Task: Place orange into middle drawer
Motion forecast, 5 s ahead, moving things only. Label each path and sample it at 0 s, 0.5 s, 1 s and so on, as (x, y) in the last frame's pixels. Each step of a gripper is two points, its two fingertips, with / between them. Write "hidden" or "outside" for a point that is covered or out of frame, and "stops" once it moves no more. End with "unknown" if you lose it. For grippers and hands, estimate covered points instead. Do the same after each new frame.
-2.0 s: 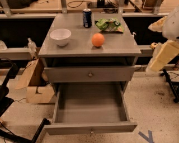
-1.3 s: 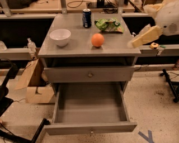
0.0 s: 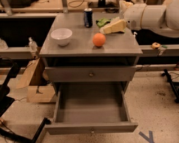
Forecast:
orange: (99, 40) (98, 40) (98, 40) (98, 40) (93, 40) (88, 41) stops
robot gripper with yellow fingers: (101, 31)/(120, 2) (97, 37)/(114, 11) (94, 42)/(108, 19) (90, 47)/(102, 28) (88, 48)/(96, 34) (86, 48)/(92, 38) (86, 49)/(92, 37) (85, 52)/(93, 36) (84, 54)/(95, 34) (83, 53)/(92, 35) (81, 52)/(90, 35)

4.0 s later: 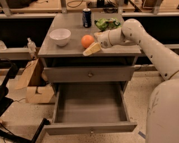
orange: (88, 42) (88, 42) (88, 42) (87, 42) (86, 42) (86, 42) (88, 42) (92, 54) (98, 74) (101, 80) (99, 88)
robot gripper with yellow fingers: (84, 54)/(95, 34) (83, 53)/(92, 35) (81, 52)/(90, 35) (81, 49)/(87, 38) (80, 48)/(86, 38) (81, 49)/(86, 38) (83, 49)/(88, 37) (86, 62)/(92, 48) (93, 82)/(98, 67) (96, 88)/(100, 74) (95, 95)/(98, 82)

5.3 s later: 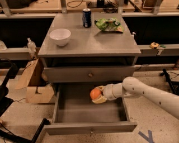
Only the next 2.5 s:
orange: (96, 94) (97, 102) (98, 108) (98, 109) (98, 110) (98, 111)
robot gripper with yellow fingers: (93, 101)/(95, 89) (94, 108)/(97, 97) (95, 115)/(98, 103) (95, 115)/(98, 104) (95, 116)/(98, 105) (95, 116)/(98, 106)

